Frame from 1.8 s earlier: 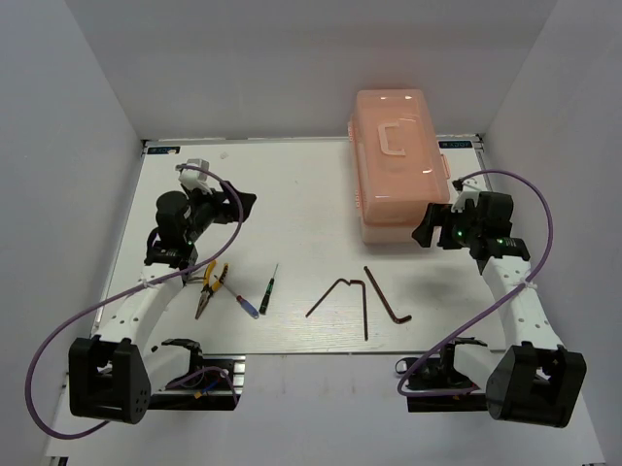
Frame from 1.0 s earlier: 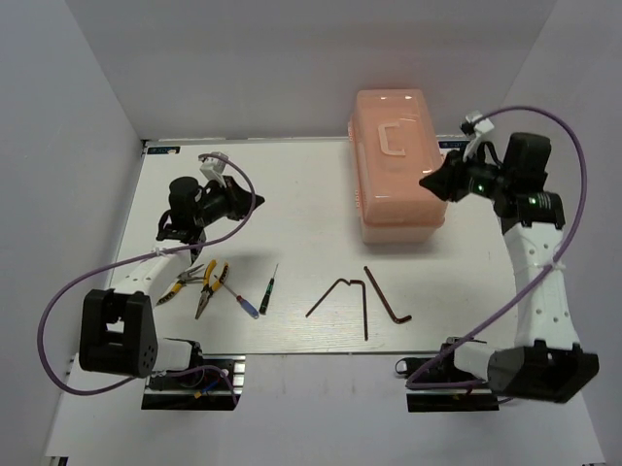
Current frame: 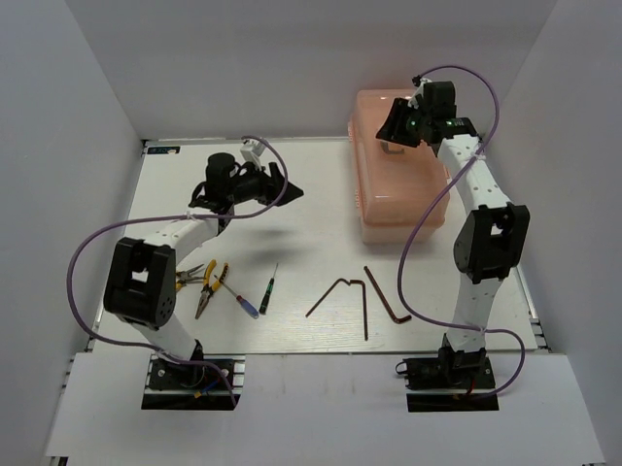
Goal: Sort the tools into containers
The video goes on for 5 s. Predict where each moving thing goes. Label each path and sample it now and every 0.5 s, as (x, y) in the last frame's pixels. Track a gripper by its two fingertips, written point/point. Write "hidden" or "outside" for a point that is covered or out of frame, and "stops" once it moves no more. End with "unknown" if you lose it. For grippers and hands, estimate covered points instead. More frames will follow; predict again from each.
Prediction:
robot's left gripper: (289, 188)/(303, 192) (324, 161)/(336, 165) (353, 138)/(365, 145) (364, 144)/(378, 149) (366, 141)/(382, 144) (376, 145)/(390, 149) (378, 147)/(391, 149) (379, 144)/(392, 143) (379, 140)/(391, 137) stops
robot's right gripper: (379, 136)/(392, 139) (382, 139)/(387, 140) (379, 140)/(382, 142) (378, 139)/(381, 141) (378, 139)/(381, 141) (379, 138)/(381, 141) (377, 135)/(382, 140) (408, 127)/(418, 131) (452, 153)/(466, 158) (443, 169)/(455, 176) (436, 173)/(437, 174)

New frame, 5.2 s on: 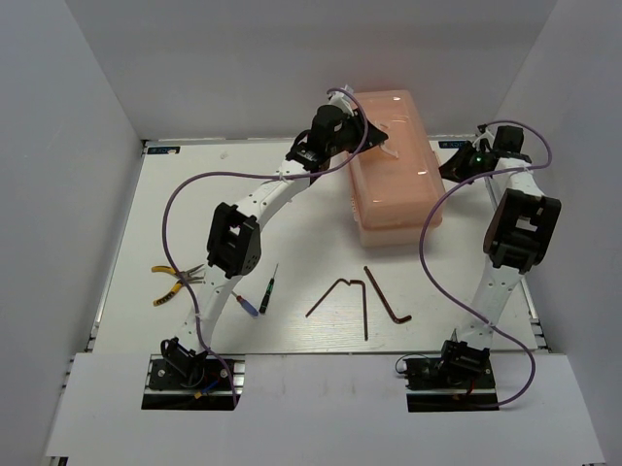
pink plastic toolbox: (394, 168) (393, 168) (391, 167) (387, 164) (372, 161) (359, 166) (356, 177) stops
robot's left gripper: (382, 139)/(386, 137) (377, 140)/(382, 139) (373, 141)/(378, 140) (359, 134)/(365, 133) (307, 134)/(311, 133) (276, 161)/(279, 160) (217, 178)/(234, 170) (210, 180)/(232, 171) (227, 243)/(227, 243) (215, 255)/(240, 250) (258, 257)/(277, 263)
robot's right gripper: (435, 173)/(437, 174) (439, 170)/(441, 171) (437, 171)/(439, 172) (437, 173)/(439, 174) (439, 175)/(441, 176) (443, 176)/(445, 177) (449, 180)/(451, 181) (447, 184)/(472, 191) (427, 249)/(427, 249) (379, 296)/(384, 291) (380, 296)/(386, 289)

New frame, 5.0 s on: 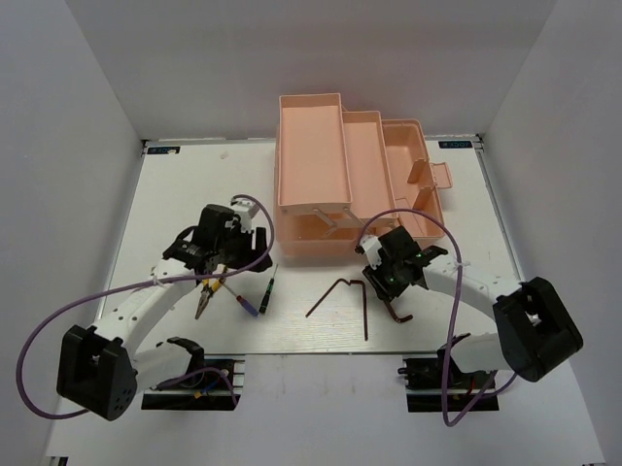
large brown hex key: (385, 298) (394, 298) (408, 281) (425, 242) hidden hidden hidden hidden hidden hidden hidden
small brown hex key: (328, 295) (328, 295) (328, 295) (328, 295) (328, 295) (340, 288) (363, 269) (402, 233) (415, 193) (406, 206) (402, 206)
robot's left gripper: (251, 258)/(271, 262) (296, 265)/(310, 277) (320, 285)/(332, 298) (316, 286)/(328, 298) (322, 290)/(330, 298) (334, 292)/(334, 292) (355, 273)/(355, 273) (410, 227)/(410, 227) (419, 186)/(419, 186) (402, 165)/(428, 170) (280, 182)/(304, 183)
robot's right gripper: (380, 296)/(387, 289) (384, 295)/(384, 295) (401, 281)/(401, 281) (425, 209)/(425, 209) (400, 188)/(419, 185) (393, 229)/(415, 219) (425, 262)/(427, 262) (453, 254)/(453, 254) (430, 269)/(430, 269) (407, 279)/(415, 278) (377, 297)/(382, 295)

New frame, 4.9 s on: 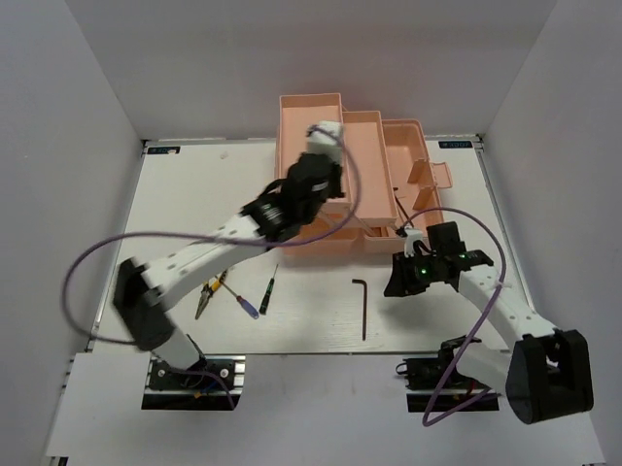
medium brown hex key: (363, 307) (363, 307) (366, 304) (370, 307) (378, 320) (415, 249) (420, 206) (405, 202) stops
green and black screwdriver: (268, 291) (268, 291) (268, 291) (268, 291) (268, 291) hidden hidden hidden (283, 289) (360, 234) hidden
robot's left gripper: (336, 166)/(341, 167) (230, 259)/(258, 257) (228, 277)/(255, 272) (236, 283)/(262, 279) (252, 282)/(276, 282) (253, 290)/(274, 291) (253, 290)/(275, 291) (255, 292)/(272, 294) (276, 288)/(276, 288) (356, 242)/(356, 243) (397, 177)/(397, 177)
robot's right gripper: (384, 293)/(389, 292) (363, 299)/(371, 296) (360, 291)/(366, 288) (361, 287)/(361, 287) (361, 310)/(361, 310) (410, 227)/(410, 227) (415, 177)/(415, 177) (408, 182)/(424, 182) (398, 215)/(422, 218) (422, 239)/(422, 239) (409, 267)/(409, 267)

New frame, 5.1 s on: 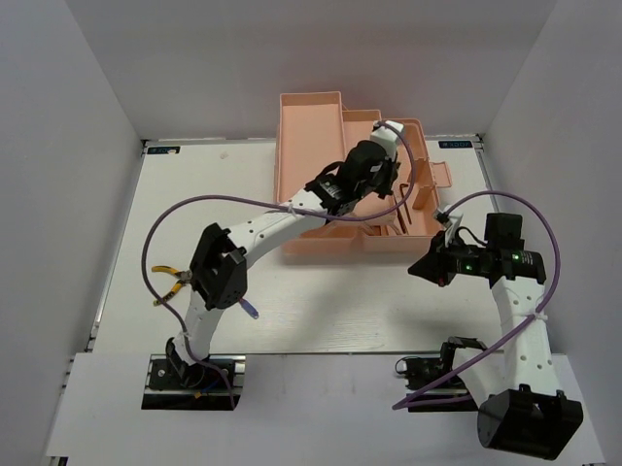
green and black screwdriver: hidden (370, 194) (374, 195) (381, 194) stops
blue-handled screwdriver: (240, 299) (240, 299) (240, 299) (240, 299) (240, 297) (243, 296) (297, 306) (329, 303) (377, 181) (372, 173) (375, 171)
robot's left gripper: (394, 173)/(394, 173) (367, 158)/(395, 166) (274, 187)/(281, 187) (176, 253)/(206, 237) (166, 263)/(195, 246) (165, 267)/(194, 250) (191, 267)/(215, 257) (216, 272)/(239, 265) (218, 277)/(244, 271) (223, 272)/(246, 270) (220, 276)/(241, 274)
robot's right gripper: (409, 269)/(409, 269) (392, 280)/(395, 272) (337, 305)/(338, 303) (256, 300)/(265, 286) (242, 305)/(252, 293) (247, 303)/(251, 296) (300, 307)/(302, 303) (347, 316)/(347, 311) (389, 206)/(393, 202) (362, 161)/(367, 160) (377, 182)/(396, 180)

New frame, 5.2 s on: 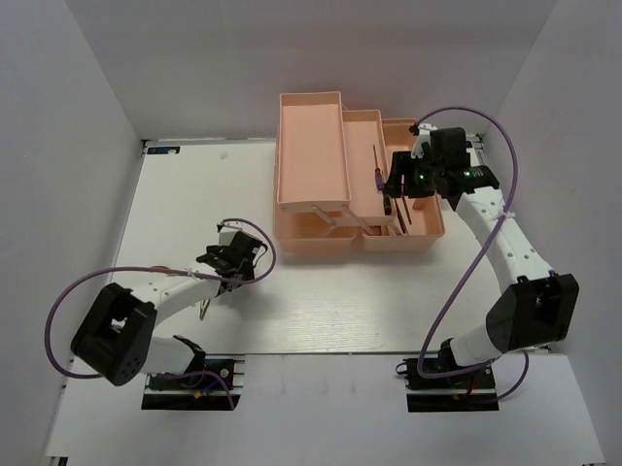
yellow-handled long-nose pliers: (210, 288) (210, 288) (213, 288) (235, 279) (246, 204) (302, 155) (305, 168) stops
robot's left gripper: (220, 274)/(241, 271) (216, 272)/(236, 269) (219, 274)/(227, 272) (244, 262)/(244, 262) (250, 185)/(250, 185) (310, 132)/(310, 132) (300, 141)/(320, 143) (203, 208)/(231, 193) (170, 267)/(192, 247) (153, 281)/(169, 262) (166, 270)/(168, 267)
robot's right gripper: (384, 190)/(403, 189) (388, 203)/(405, 203) (395, 206)/(411, 207) (391, 217)/(405, 213) (388, 234)/(388, 234) (376, 257)/(376, 257) (372, 269)/(375, 259) (375, 264)/(382, 254) (379, 266)/(386, 255) stops

